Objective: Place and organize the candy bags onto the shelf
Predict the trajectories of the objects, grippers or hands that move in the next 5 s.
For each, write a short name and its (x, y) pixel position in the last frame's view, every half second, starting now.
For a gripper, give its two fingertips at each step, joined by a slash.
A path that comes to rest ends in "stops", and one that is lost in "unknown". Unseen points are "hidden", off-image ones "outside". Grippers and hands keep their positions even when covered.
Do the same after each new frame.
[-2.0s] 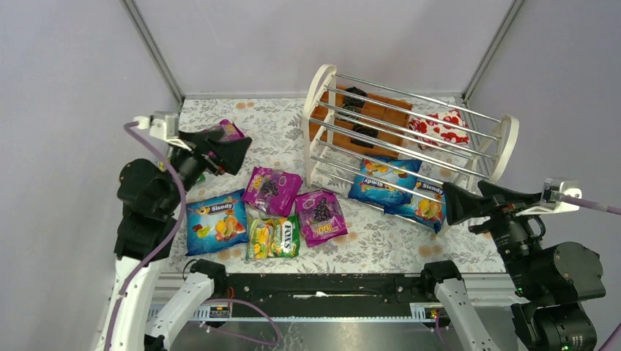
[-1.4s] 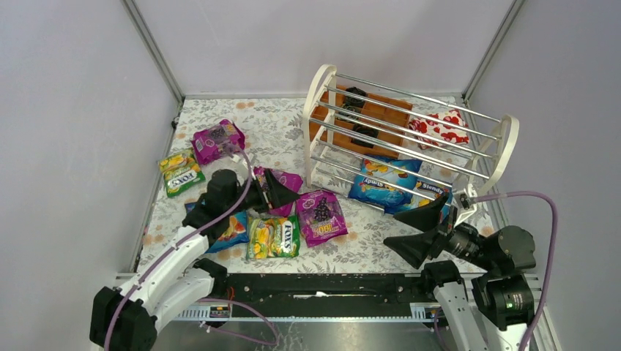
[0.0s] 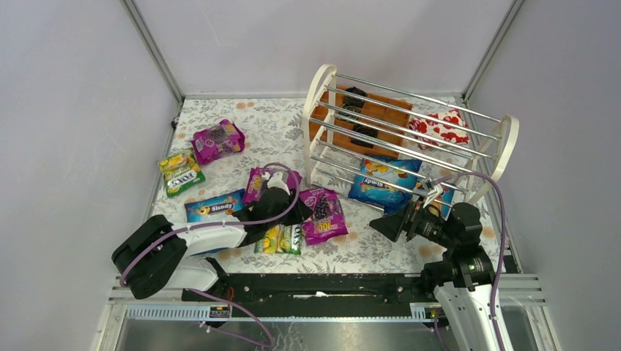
purple candy bag: (321, 217) (323, 216) (323, 216) (314, 216) (330, 201) (375, 156) (407, 127) (404, 111) (388, 100) (380, 106) (377, 108)
robot's left gripper: (306, 212)/(311, 211) (305, 211)/(315, 209) (312, 208)/(313, 207) (312, 206)/(312, 206) (318, 194)/(318, 194) (370, 129)/(370, 129) (403, 110)/(403, 110) (400, 83)/(400, 83) (379, 77)/(379, 76) (365, 92)/(378, 84) (320, 76)/(340, 81)
robot's right gripper: (370, 222)/(382, 217) (372, 222)/(384, 219) (372, 222)/(386, 220) (377, 223)/(392, 219) (388, 225)/(404, 217) (410, 184)/(426, 182) (425, 128)/(434, 138) (442, 115)/(460, 129) (429, 110)/(451, 122) (395, 103)/(417, 115) (391, 102)/(410, 114)

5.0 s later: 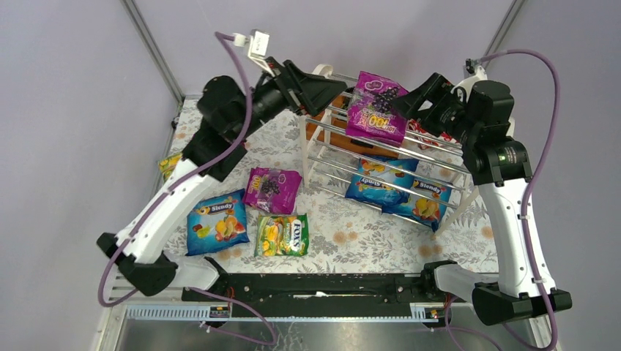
purple candy bag: (377, 109) (373, 107) (375, 107) (374, 107) (389, 111) (427, 122) (452, 128) (460, 130) (466, 132) stops
robot's left gripper: (325, 76)/(344, 80) (278, 101)/(306, 104) (258, 115)/(289, 120) (248, 121)/(279, 124) (248, 120)/(280, 124) (250, 120)/(281, 124) (254, 122)/(284, 126) (255, 122)/(285, 126) (255, 123)/(285, 127) (244, 131)/(274, 131) (250, 185)/(277, 180)
robot's right gripper: (392, 102)/(411, 113) (393, 107)/(400, 111) (402, 107)/(408, 110) (397, 106)/(402, 108) (415, 110)/(415, 110) (461, 118)/(461, 118) (490, 130)/(490, 130) (495, 127)/(495, 127) (476, 124)/(512, 132) (416, 161)/(449, 144) (388, 215)/(404, 185)

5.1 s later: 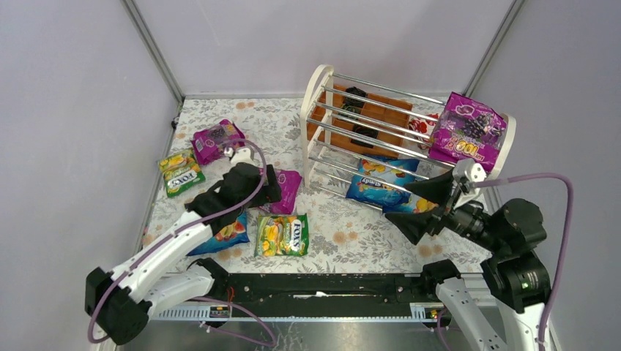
purple candy bag: (273, 191) (273, 191) (274, 191) (276, 190) (276, 190) (276, 190) (266, 181) (259, 176) (272, 181) (291, 198) (291, 200)
robot's left gripper: (252, 193)/(279, 188) (237, 188)/(260, 176) (252, 179)/(265, 171) (255, 171)/(256, 171) (249, 172)/(261, 160) (259, 184)/(266, 179) (256, 169)/(256, 169) (244, 158)/(244, 158) (272, 189)/(275, 177) (255, 187)/(276, 173) (266, 199)/(285, 193)
robot's right gripper: (386, 212)/(403, 184) (390, 222)/(409, 198) (392, 226)/(412, 201) (393, 224)/(414, 200) (392, 221)/(413, 199) (391, 220)/(412, 198) (384, 213)/(404, 194) (380, 203)/(401, 188) stops

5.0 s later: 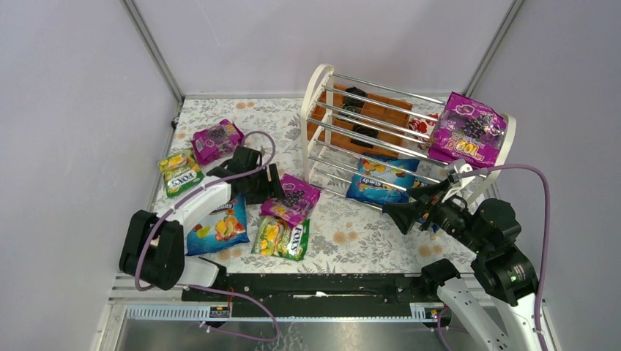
purple candy bag: (291, 200) (298, 202) (299, 203) (298, 203) (296, 203) (274, 171) (265, 123) (310, 84) (339, 86) (351, 89) (359, 93)
robot's left gripper: (267, 201)/(285, 196) (279, 203)/(281, 203) (272, 206)/(289, 197) (282, 202)/(294, 195) (286, 193)/(286, 193) (261, 174)/(261, 174) (250, 109)/(250, 109) (297, 72)/(297, 72) (323, 71)/(323, 71) (329, 75)/(329, 75) (333, 80)/(328, 78)
robot's right gripper: (384, 204)/(405, 189) (383, 203)/(403, 189) (382, 202)/(403, 188) (382, 202)/(403, 188) (381, 201)/(402, 188) (383, 195)/(404, 181) (391, 178)/(413, 163) (368, 122)/(378, 118) (348, 105)/(352, 109) (358, 100)/(358, 99) (365, 100)/(365, 100)

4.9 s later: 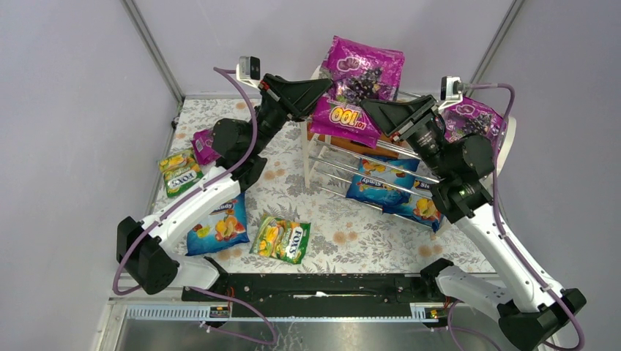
purple candy bag: (357, 91) (373, 104) (398, 103) (403, 105) (405, 106) (408, 110) (408, 114) (402, 114) stops
robot's left gripper: (332, 79)/(329, 78) (323, 94)/(327, 87) (261, 101)/(280, 103) (230, 115)/(259, 114) (237, 119)/(265, 118) (238, 119)/(266, 118) (239, 120)/(267, 120) (239, 120)/(267, 120) (237, 123)/(266, 121) (236, 169)/(265, 163) (203, 173)/(221, 153)
robot's right gripper: (363, 100)/(363, 100) (377, 108)/(379, 110) (397, 103)/(403, 106) (398, 107)/(404, 110) (400, 107)/(411, 112) (422, 95)/(454, 107) (429, 102)/(446, 107) (412, 108)/(428, 114) (408, 128)/(440, 125) (388, 210)/(407, 188) (393, 226)/(409, 201)

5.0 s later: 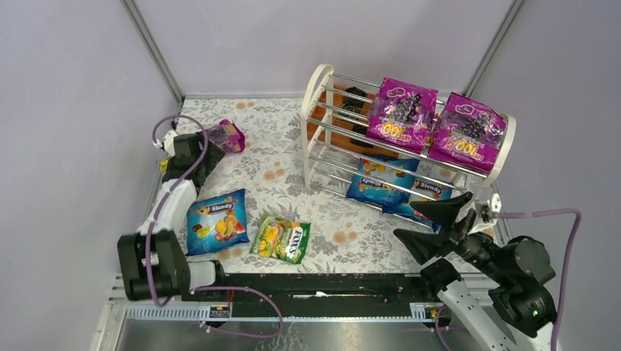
purple candy bag: (218, 142) (218, 142) (229, 143) (237, 143) (237, 143) (239, 144) (238, 141) (237, 111) (255, 69) (296, 79) (310, 89)
robot's left gripper: (202, 172)/(219, 152) (197, 157)/(208, 139) (228, 157)/(229, 154) (224, 153)/(240, 134) (222, 164)/(237, 146) (235, 156)/(239, 151) (237, 150)/(237, 150) (225, 117)/(225, 116) (256, 77)/(256, 78) (288, 86)/(288, 87) (300, 99)/(300, 99)
robot's right gripper: (395, 227)/(410, 202) (407, 238)/(423, 211) (399, 233)/(415, 209) (391, 226)/(406, 205) (390, 223)/(406, 203) (384, 214)/(400, 196) (379, 201)/(395, 191) (378, 189)/(394, 177) (361, 132)/(371, 127) (329, 104)/(329, 112) (336, 102)/(333, 109)

